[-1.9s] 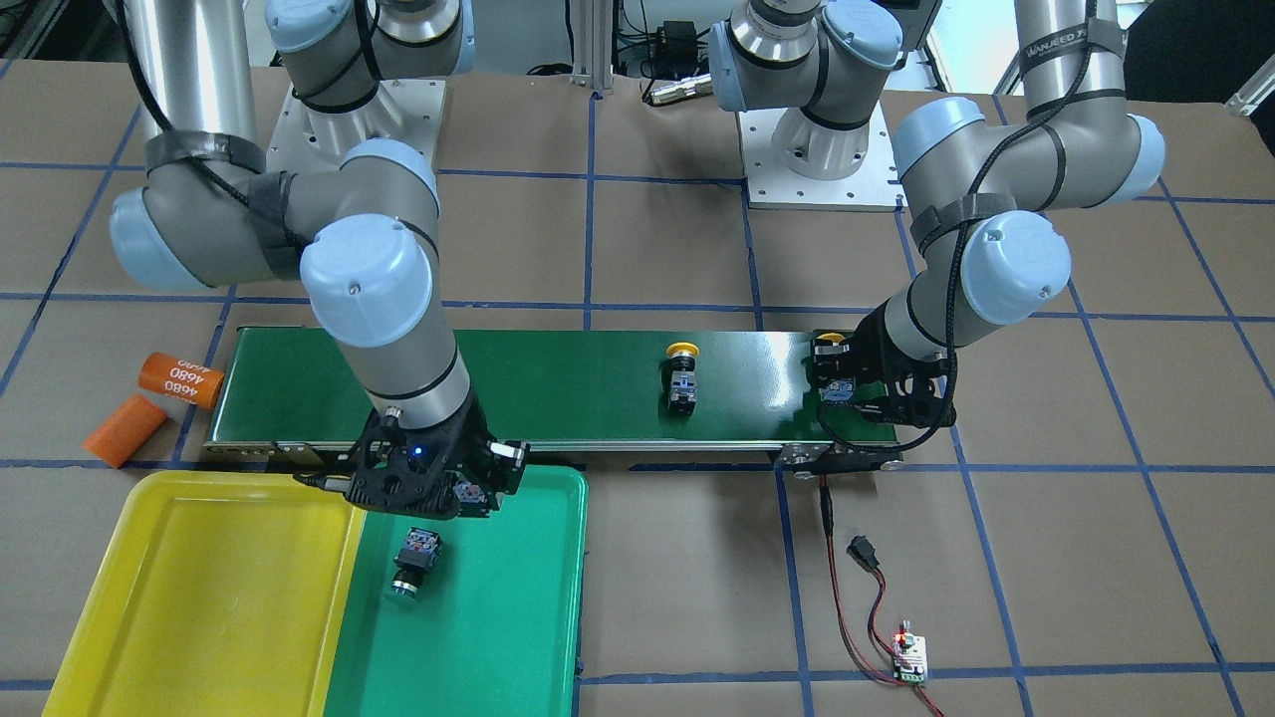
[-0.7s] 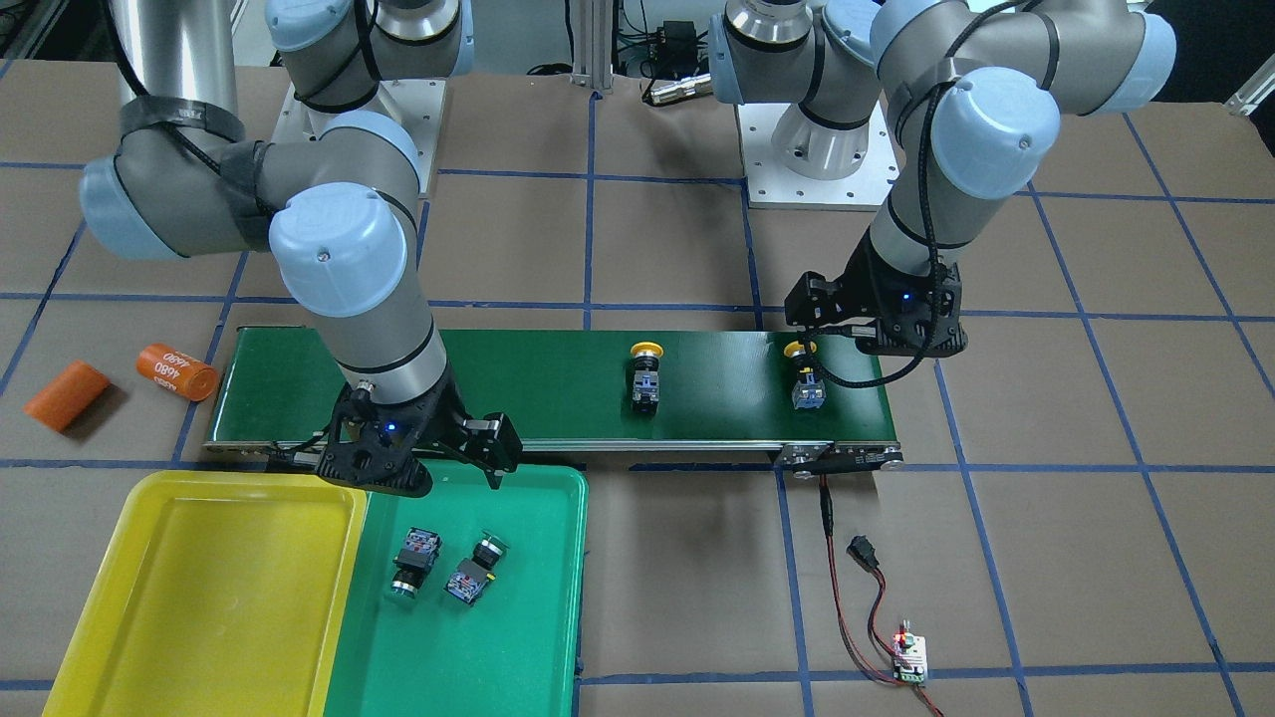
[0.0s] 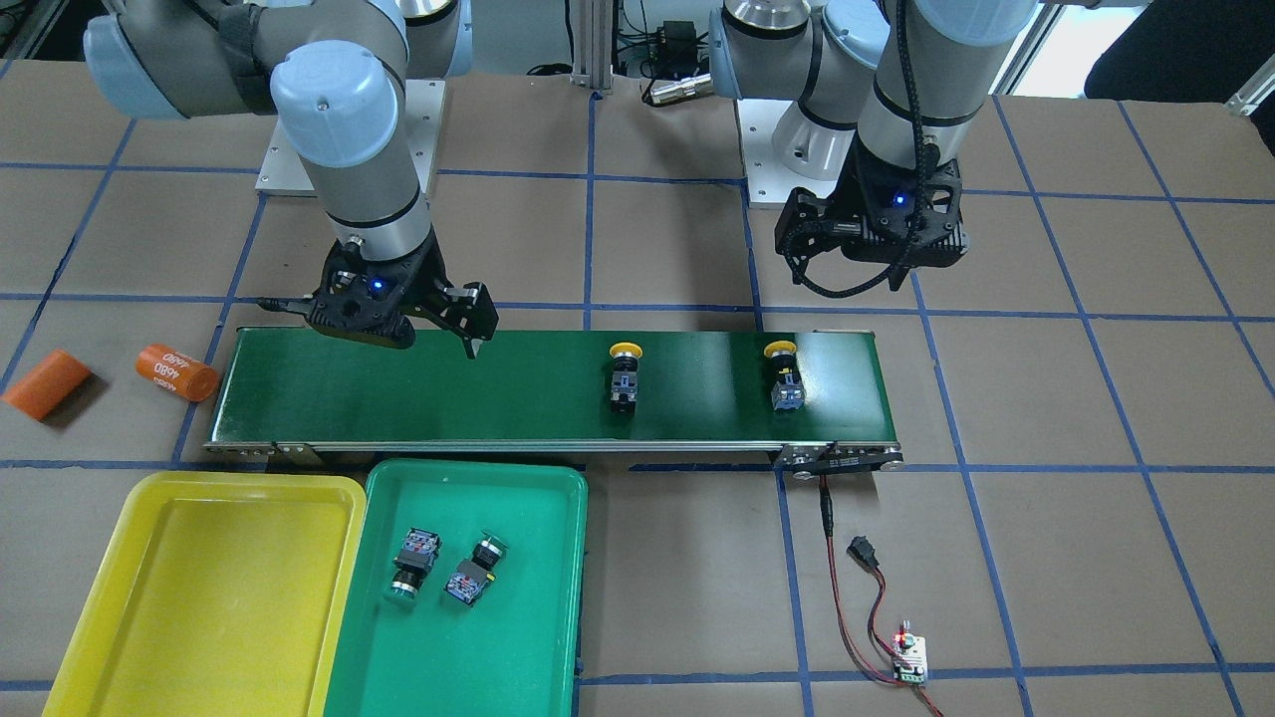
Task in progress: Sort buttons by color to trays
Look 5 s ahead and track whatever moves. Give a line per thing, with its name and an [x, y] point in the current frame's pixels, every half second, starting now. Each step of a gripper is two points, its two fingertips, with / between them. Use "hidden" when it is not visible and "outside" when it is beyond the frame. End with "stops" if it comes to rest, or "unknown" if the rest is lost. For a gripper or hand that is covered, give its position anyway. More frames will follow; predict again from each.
yellow-capped push button: [624, 376] [610, 376] [596, 376] [582, 376] [568, 376] [555, 377] [542, 378] [530, 378] [477, 392] [335, 459] [250, 516]
yellow-capped push button: [783, 374] [769, 374] [756, 375] [742, 375] [729, 376] [715, 376] [701, 376] [687, 376] [673, 376] [659, 375] [646, 374]
robot's right gripper: [473, 356]/[396, 341] [465, 328]/[388, 313] [470, 333]/[392, 319] [478, 348]/[402, 334] [507, 370]/[433, 360] [551, 390]/[478, 383] [565, 395]/[497, 389] [541, 392]/[513, 390] [514, 392]/[486, 391] [342, 467]/[310, 467] [244, 530]/[212, 529]

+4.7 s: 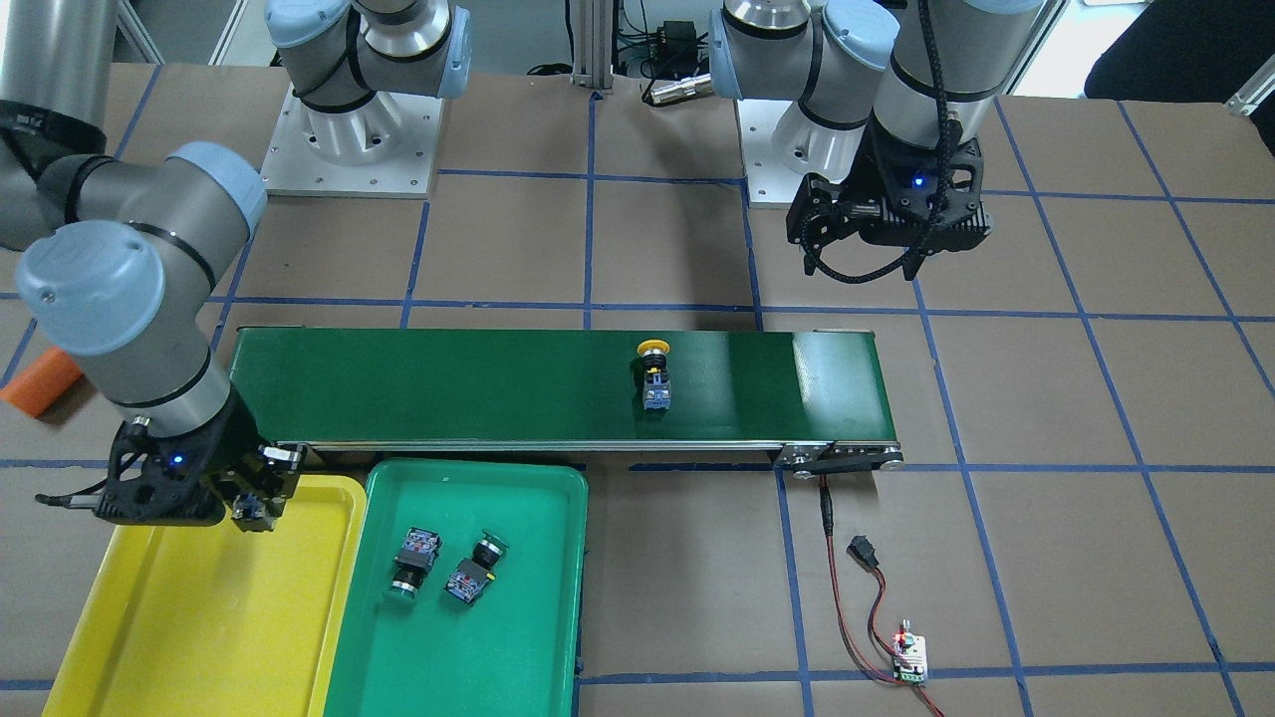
yellow-capped push button: [255, 500] [247, 529] [238, 557] stops
yellow-capped push button: [653, 374] [640, 374] [628, 374] [614, 374] [601, 374] [587, 374] [573, 375] [558, 376] [543, 376] [519, 388] [491, 402]
robot's right gripper: [282, 501]/[250, 501] [233, 537]/[201, 536] [235, 529]/[152, 522] [243, 401]/[149, 392] [298, 299]/[204, 288] [403, 310]/[317, 301] [484, 346]/[403, 339] [555, 371]/[479, 368] [572, 375]/[502, 373] [552, 385]/[514, 381] [504, 410]/[477, 406]

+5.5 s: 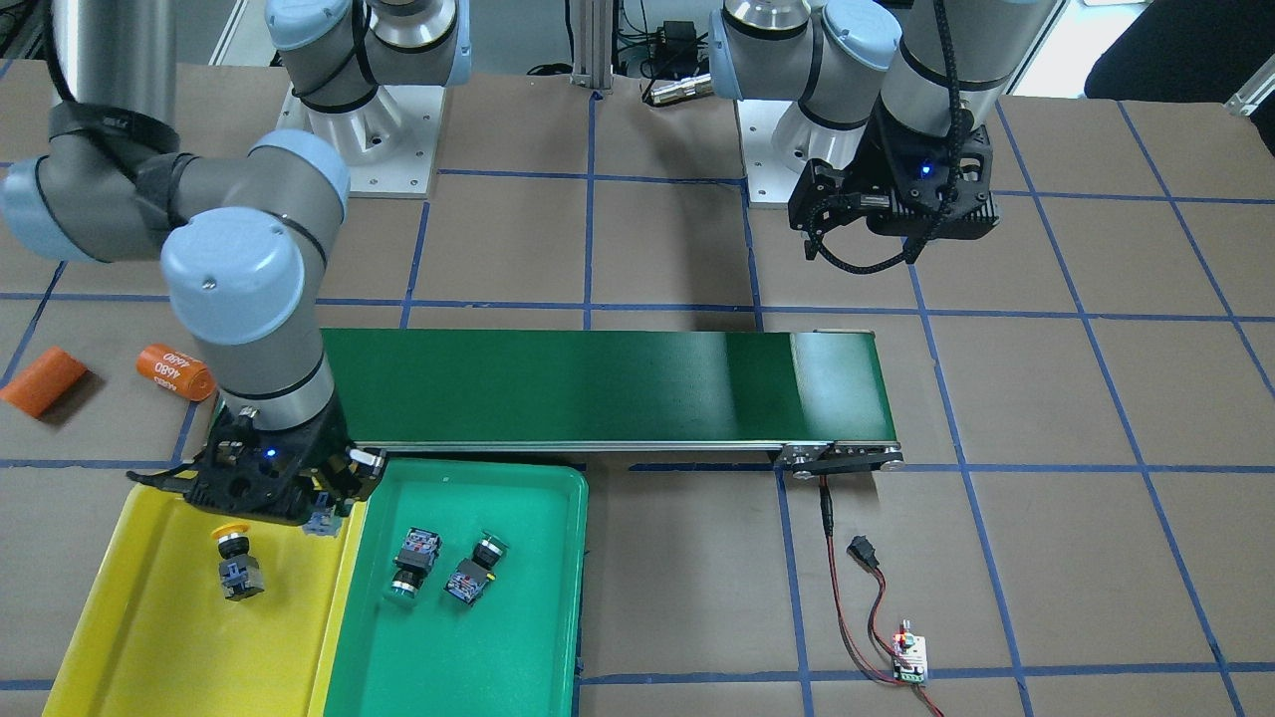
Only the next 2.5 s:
yellow-capped push button: [329, 500] [319, 532] [309, 564] [299, 596] stops
robot's right gripper: [348, 504]/[317, 499] [306, 584]/[274, 581] [320, 549]/[237, 543] [315, 406]/[216, 396] [340, 212]/[241, 203] [361, 150]/[268, 143]

